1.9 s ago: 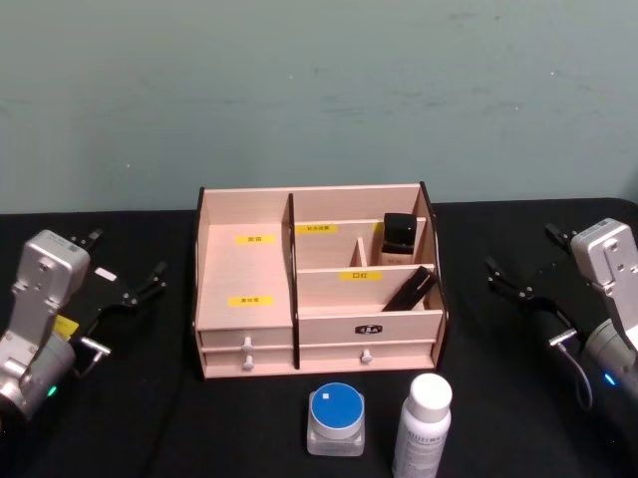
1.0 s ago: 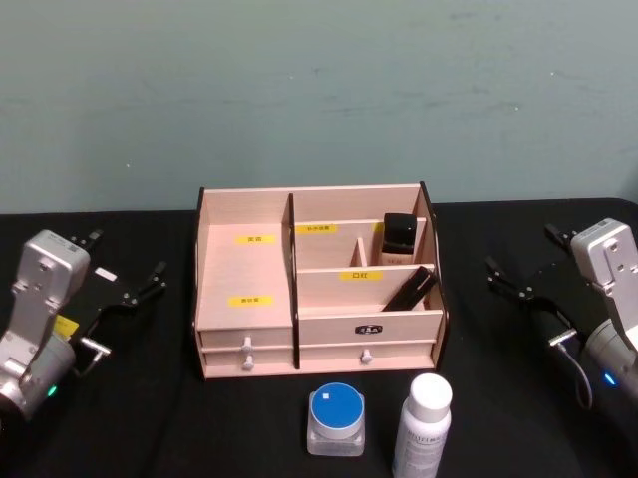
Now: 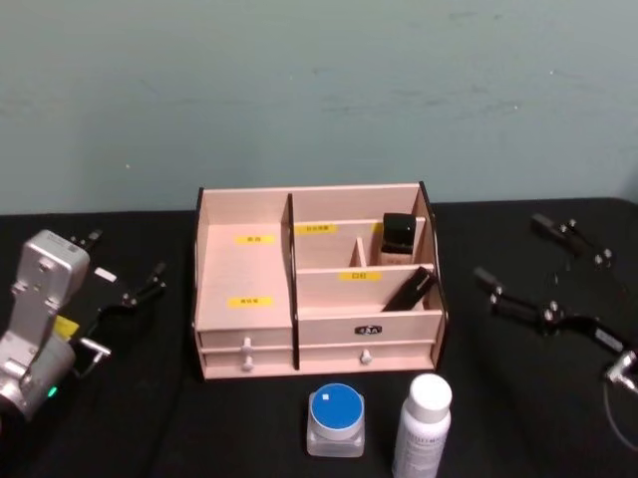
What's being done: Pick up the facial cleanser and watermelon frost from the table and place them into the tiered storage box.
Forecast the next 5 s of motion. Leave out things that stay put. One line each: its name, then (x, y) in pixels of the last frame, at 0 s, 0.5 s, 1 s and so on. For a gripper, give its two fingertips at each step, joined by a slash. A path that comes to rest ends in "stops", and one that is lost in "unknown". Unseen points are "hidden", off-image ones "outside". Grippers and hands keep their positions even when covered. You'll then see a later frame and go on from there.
white bottle: (423, 431) (423, 431) (423, 431) (423, 431) (423, 431) (423, 431) (423, 431) (422, 421) (420, 404) (407, 354) (380, 259)
robot's right gripper: (484, 270)/(539, 219) (428, 358)/(474, 295) (416, 403)/(459, 343) (408, 423)/(449, 365) (406, 434)/(445, 378) (400, 439)/(439, 385) (397, 437)/(436, 384) (402, 427)/(429, 391) (404, 425)/(428, 393) (385, 350)/(410, 317) (361, 247)/(388, 218)

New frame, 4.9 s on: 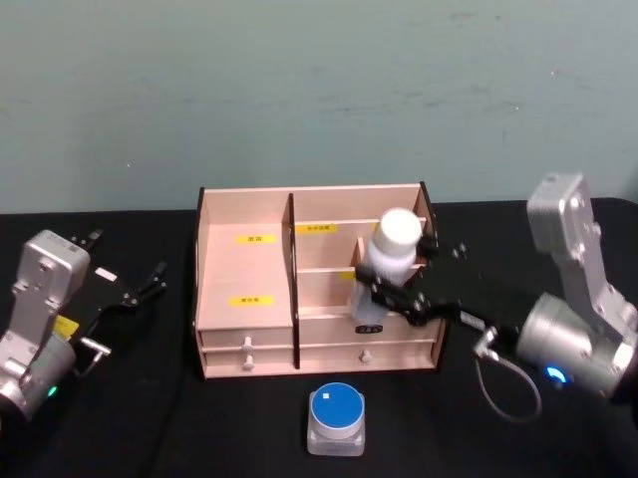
white bottle: (386, 267) (358, 227) (347, 212) (340, 209) (333, 214) (333, 228) (336, 234) stops
robot's right gripper: (364, 261)/(391, 231) (339, 217)/(366, 191) (328, 205)/(354, 179) (325, 203)/(351, 179) (313, 207)/(338, 184) (316, 224)/(341, 201) (316, 230)/(343, 206) (318, 217)/(360, 177) (331, 237)/(375, 182) (344, 375)/(379, 316) (337, 430)/(368, 371)

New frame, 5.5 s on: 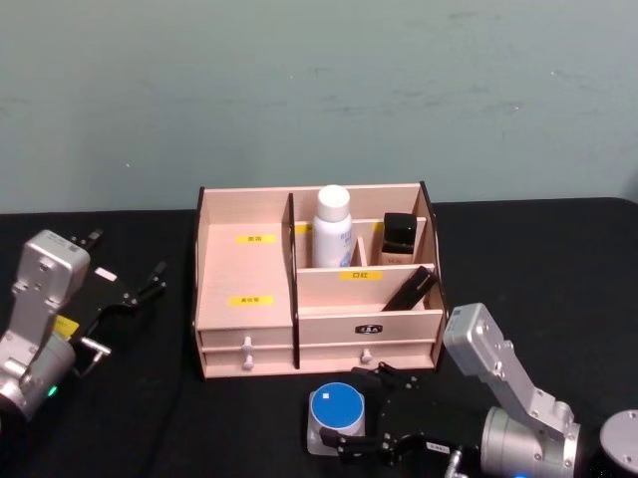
clear jar with blue lid: (336, 420) (336, 420) (336, 420) (336, 420) (336, 420) (336, 420) (325, 404) (289, 353) (254, 302) (240, 280) (241, 281)
robot's right gripper: (327, 429)/(357, 371) (318, 421)/(348, 365) (311, 424)/(340, 369) (311, 425)/(341, 370) (311, 427)/(340, 372) (314, 418)/(335, 378) (303, 405)/(325, 362) (250, 331)/(275, 288) (214, 289)/(241, 249) (216, 274)/(243, 237) (218, 275)/(245, 239)

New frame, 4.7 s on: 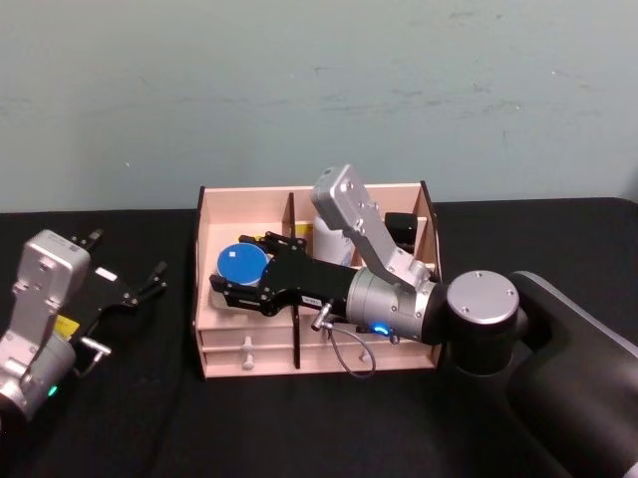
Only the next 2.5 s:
robot's right gripper: (218, 274)/(244, 239) (216, 277)/(247, 237) (216, 270)/(253, 220) (285, 190)/(336, 137) (459, 164)/(525, 134) (477, 206)/(540, 182)

